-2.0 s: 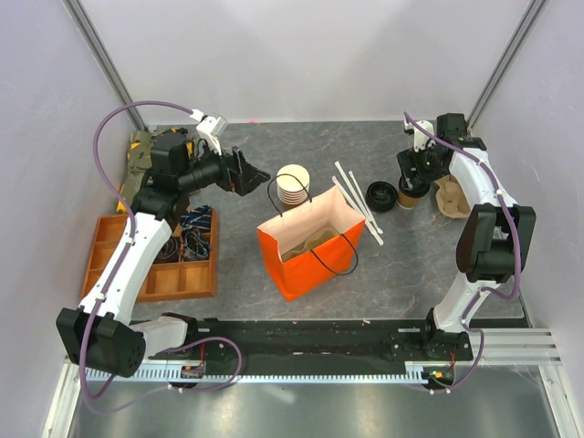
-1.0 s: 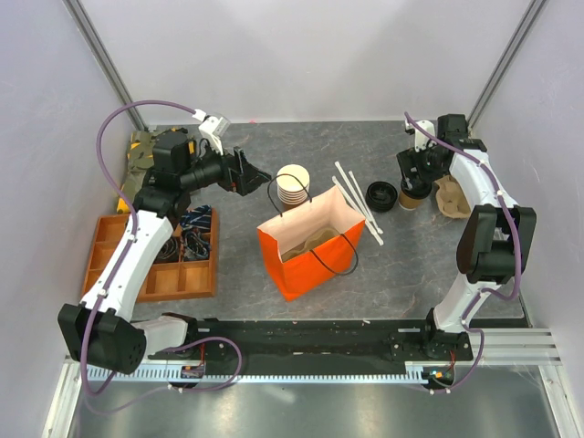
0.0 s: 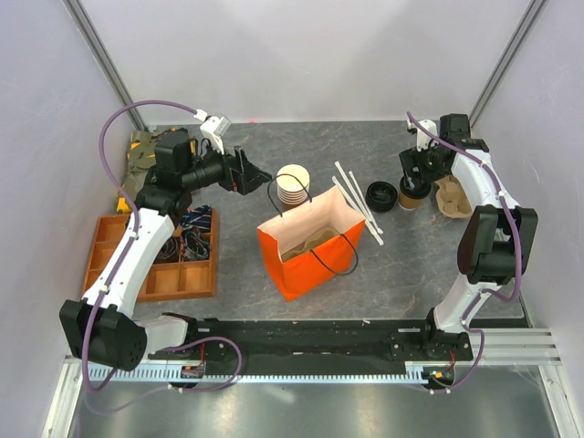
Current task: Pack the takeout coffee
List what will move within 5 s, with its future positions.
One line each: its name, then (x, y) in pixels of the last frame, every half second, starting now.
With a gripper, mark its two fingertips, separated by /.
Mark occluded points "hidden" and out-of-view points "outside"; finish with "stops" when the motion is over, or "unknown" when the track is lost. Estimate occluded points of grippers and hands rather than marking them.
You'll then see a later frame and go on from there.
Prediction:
brown coffee cup with black lid: (413, 192) (412, 192) (412, 191) (413, 188) (413, 163) (400, 152) (378, 154) (372, 151) stops
robot's left gripper: (252, 167)/(270, 176) (252, 167)/(270, 176) (252, 167)/(271, 176) (253, 170)/(270, 179) (253, 171)/(268, 185) (261, 170)/(273, 179) (267, 201)/(273, 204) (259, 211)/(265, 218) (273, 187)/(281, 198) (266, 167)/(276, 178) (292, 196)/(297, 208)
robot's right gripper: (406, 185)/(429, 176) (406, 189)/(428, 180) (407, 189)/(427, 181) (407, 190)/(427, 182) (410, 160)/(432, 151) (405, 152)/(427, 142) (384, 157)/(403, 145) (377, 154)/(397, 140) stops

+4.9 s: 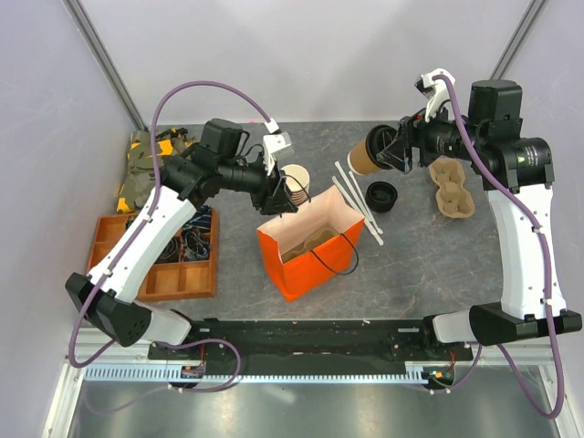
brown coffee cup with black lid: (372, 151) (372, 151) (370, 151) (364, 156) (351, 172) (340, 188) (330, 205) (321, 221) (321, 235) (324, 246) (319, 242)
orange paper bag: (309, 244) (307, 247) (298, 248) (282, 246) (288, 243) (292, 244) (296, 248) (300, 252) (299, 256) (296, 260) (293, 259)
brown pulp cup carrier: (308, 252) (307, 254) (296, 255) (281, 247) (286, 246) (290, 249) (293, 253) (297, 258) (295, 259) (291, 259) (289, 259)
robot's left gripper: (292, 195)/(297, 208) (300, 208)/(301, 211) (284, 220)/(284, 220) (274, 226)/(274, 226) (283, 218)/(283, 218) (291, 216)/(291, 216) (292, 215)/(292, 215) (293, 220)/(293, 220) (296, 225)/(296, 225) (293, 229)/(293, 229) (298, 242)/(298, 242)
robot's right gripper: (379, 155)/(399, 140) (378, 154)/(398, 140) (376, 154)/(396, 139) (371, 161)/(389, 145) (368, 174)/(382, 155) (345, 203)/(354, 180) (335, 231)/(344, 206) (328, 240)/(339, 214) (319, 235)/(331, 211) (327, 259)/(337, 233) (318, 246)/(330, 221)

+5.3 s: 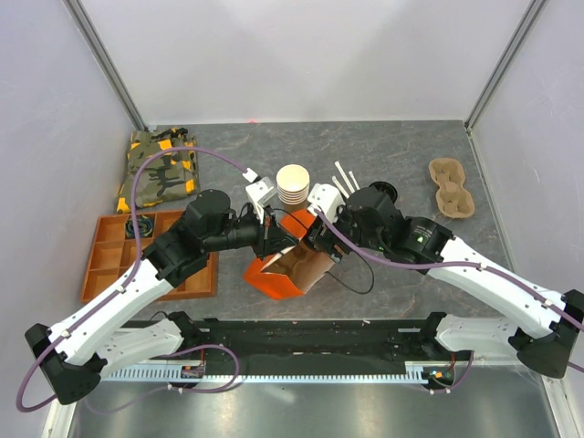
brown coffee cup with black lid: (316, 238) (313, 235) (314, 239) (309, 238) (303, 235) (296, 228) (293, 226) (299, 222) (300, 221) (296, 220) (287, 223)
orange paper bag: (291, 258) (292, 256) (290, 258) (285, 256) (279, 250) (270, 241) (265, 238) (277, 242) (282, 247) (275, 244) (265, 244)
brown pulp cup carrier: (288, 259) (292, 259) (286, 258) (280, 256) (273, 251) (265, 242) (260, 241) (273, 245) (280, 251) (272, 251) (262, 248)
robot's left gripper: (299, 240)/(299, 240) (300, 236)/(300, 236) (301, 237)/(301, 237) (294, 233)/(294, 233) (289, 228)/(289, 228) (279, 219)/(279, 219) (277, 223)/(277, 223) (286, 219)/(286, 219) (287, 224)/(287, 224) (280, 222)/(280, 222) (266, 223)/(266, 223)
robot's right gripper: (316, 244)/(330, 220) (314, 241)/(331, 220) (313, 246)/(329, 226) (308, 243)/(324, 222) (300, 241)/(316, 221) (295, 239)/(311, 219) (291, 231)/(307, 211) (296, 229)/(313, 210) (300, 230)/(318, 211) (291, 228)/(309, 211) (289, 234)/(305, 215)

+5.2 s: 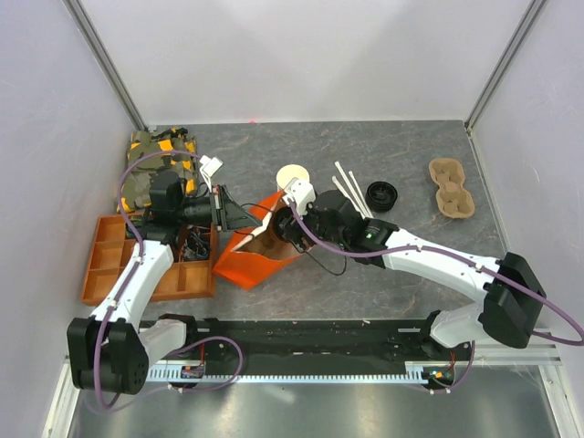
brown coffee cup with black lid: (285, 224) (275, 221) (270, 219) (268, 219) (265, 218) (261, 219) (260, 217) (259, 217) (259, 217) (263, 221) (269, 225)
orange paper bag: (262, 244) (260, 243) (259, 243) (258, 244) (257, 245) (251, 240) (250, 237) (249, 235) (250, 235) (254, 239) (259, 247)
robot's left gripper: (261, 222)/(261, 222) (252, 215)/(252, 215) (233, 192)/(238, 197) (245, 200)/(251, 209) (251, 210)/(258, 220) (249, 215)/(249, 216) (237, 204)/(246, 214) (245, 212)/(245, 212) (241, 208)/(241, 208) (246, 215)/(246, 215) (245, 225)/(245, 225)
robot's right gripper: (285, 235)/(301, 215) (271, 223)/(287, 203) (267, 222)/(282, 202) (265, 223)/(279, 203) (262, 224)/(276, 204) (261, 223)/(274, 203) (261, 221)/(274, 201) (261, 221)/(275, 201) (260, 217)/(273, 198) (268, 226)/(277, 205) (279, 231)/(287, 208)

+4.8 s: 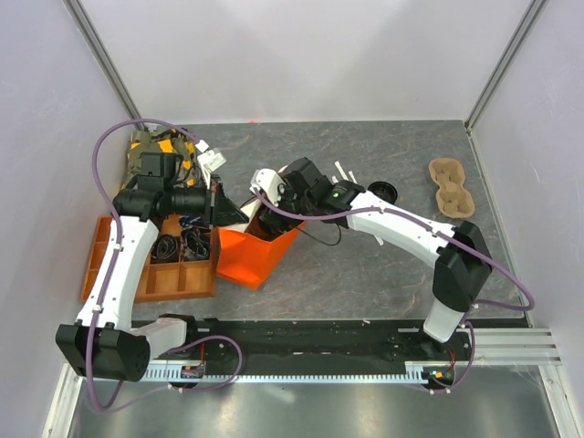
brown coffee cup with black lid: (267, 224) (271, 225) (276, 227) (281, 226) (284, 226) (288, 228) (290, 230) (291, 233) (291, 234) (291, 232) (294, 225)
orange paper bag: (257, 243) (261, 251) (266, 255) (273, 251) (275, 250) (277, 250) (282, 251) (285, 252) stops
robot's left gripper: (249, 219)/(249, 219) (245, 229)/(245, 229) (248, 236)/(248, 236) (253, 230)/(253, 230) (255, 228)/(255, 228) (254, 226)/(254, 226) (261, 227)/(261, 227) stops
robot's right gripper: (275, 230)/(284, 208) (279, 230)/(287, 208) (283, 236)/(290, 213) (289, 234)/(295, 211) (293, 230)/(299, 206) (300, 232)/(303, 208) (305, 229)/(306, 205) stops

